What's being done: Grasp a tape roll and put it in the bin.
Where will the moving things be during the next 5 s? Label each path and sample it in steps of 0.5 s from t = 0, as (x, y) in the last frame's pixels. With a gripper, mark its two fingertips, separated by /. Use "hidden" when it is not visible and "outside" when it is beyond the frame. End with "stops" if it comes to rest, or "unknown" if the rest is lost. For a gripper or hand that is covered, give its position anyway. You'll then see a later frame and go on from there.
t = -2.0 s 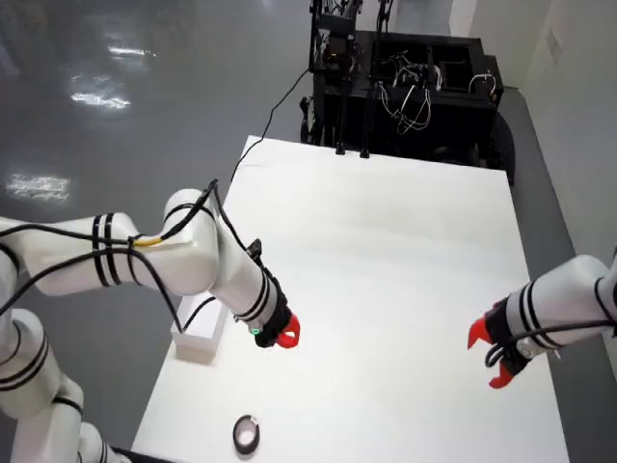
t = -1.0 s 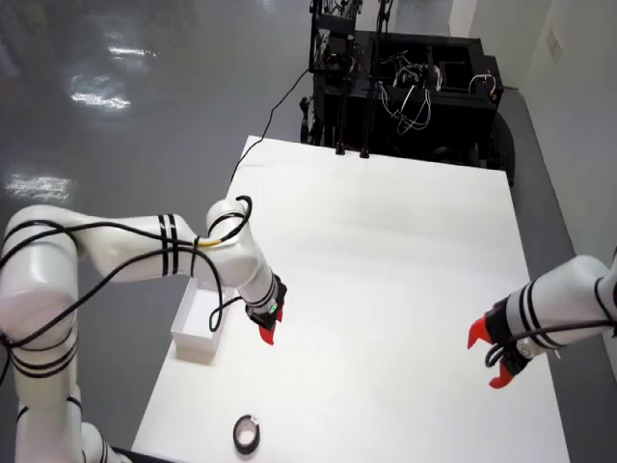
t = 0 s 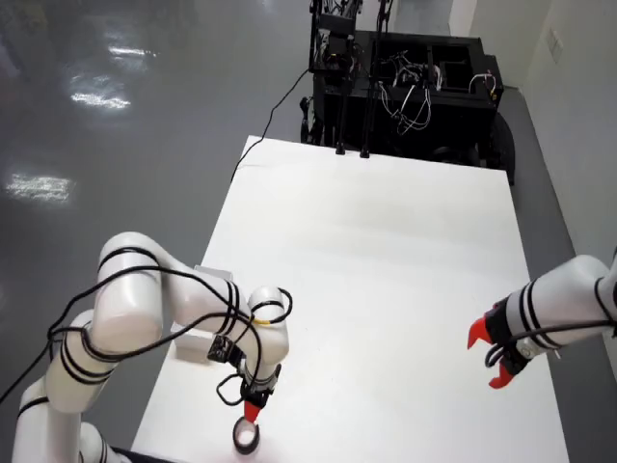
black tape roll: (246, 435) (246, 435) (246, 435) (250, 433) (253, 426) (249, 405) (236, 350) (211, 304) (195, 292) (195, 294) (198, 297)
gripper: (263, 391)/(252, 419) (260, 408)/(249, 435) (263, 410)/(253, 437) (265, 408)/(257, 429) (261, 419)/(261, 419) (259, 396)/(258, 397) (243, 335)/(243, 336) (217, 289)/(216, 290) (198, 277)/(198, 277) (197, 284)/(197, 284) (202, 286)/(202, 287)

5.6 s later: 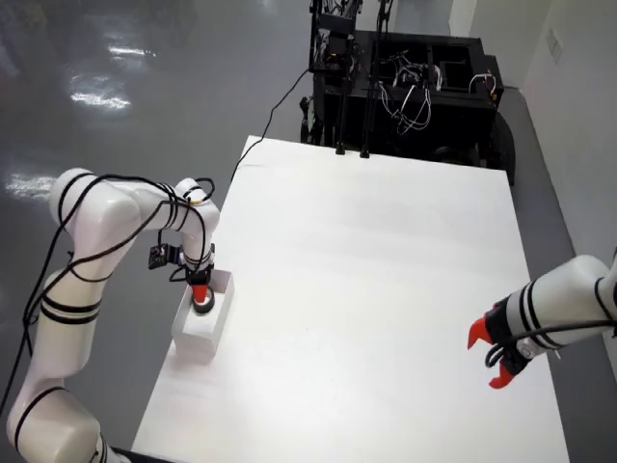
gripper: (205, 280)/(204, 295) (212, 289)/(212, 289) (243, 305)/(243, 305) (269, 352)/(269, 352) (271, 375)/(271, 375) (257, 364)/(257, 364) (251, 357)/(251, 357) (248, 351)/(248, 351) (247, 339)/(247, 339) (244, 325)/(244, 325) (244, 325)/(244, 325)

